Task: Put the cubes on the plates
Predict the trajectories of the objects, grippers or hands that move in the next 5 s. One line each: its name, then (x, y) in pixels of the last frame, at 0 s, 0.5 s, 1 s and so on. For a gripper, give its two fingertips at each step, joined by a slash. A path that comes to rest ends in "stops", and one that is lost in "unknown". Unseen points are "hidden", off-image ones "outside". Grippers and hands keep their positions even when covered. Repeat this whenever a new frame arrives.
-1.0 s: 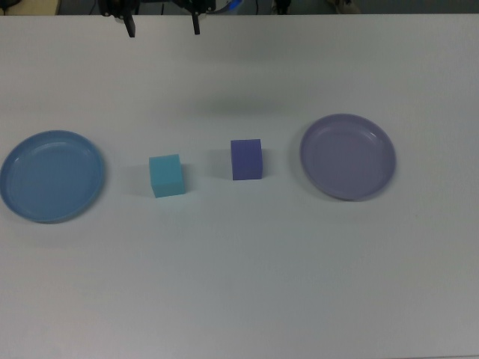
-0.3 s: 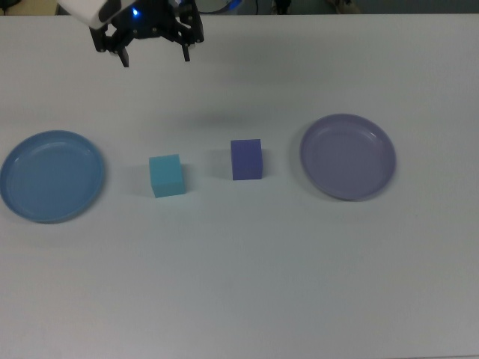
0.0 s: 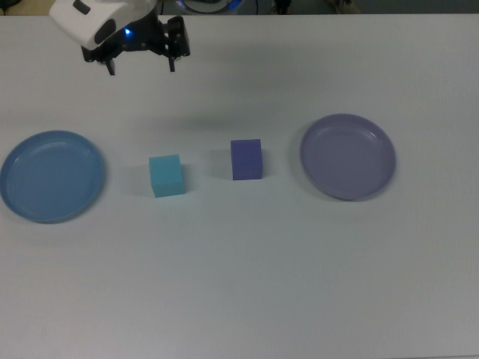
light blue cube: (167, 176) (167, 176) (167, 176) (167, 176) (167, 176) (166, 176) (142, 180) (50, 159) (42, 164) (45, 166) (46, 166)
gripper: (111, 69)/(166, 66) (103, 115)/(155, 113) (147, 152)/(192, 149) (150, 155)/(195, 157) (139, 162)/(184, 166) (143, 171)/(182, 175) (129, 172)/(158, 180) (24, 143)/(50, 158) (30, 148)/(61, 165) (28, 147)/(69, 168) (149, 143)/(196, 153)

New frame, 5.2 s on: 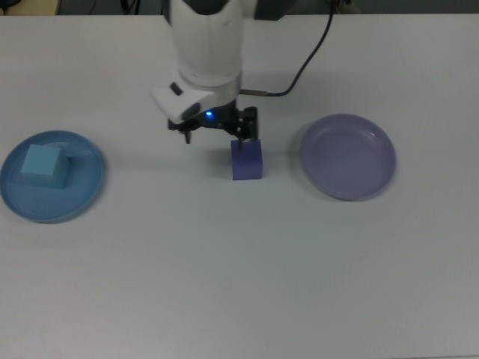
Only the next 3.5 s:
purple cube: (246, 159) (246, 159) (244, 159) (275, 150) (329, 137) (353, 149) (351, 159) (351, 159)
gripper: (191, 139)/(238, 144) (226, 136)/(269, 138) (222, 151)/(261, 154) (239, 150)/(266, 153) (315, 126)/(343, 127) (333, 141)/(360, 140) (327, 126)/(368, 127) (244, 78)/(293, 87)

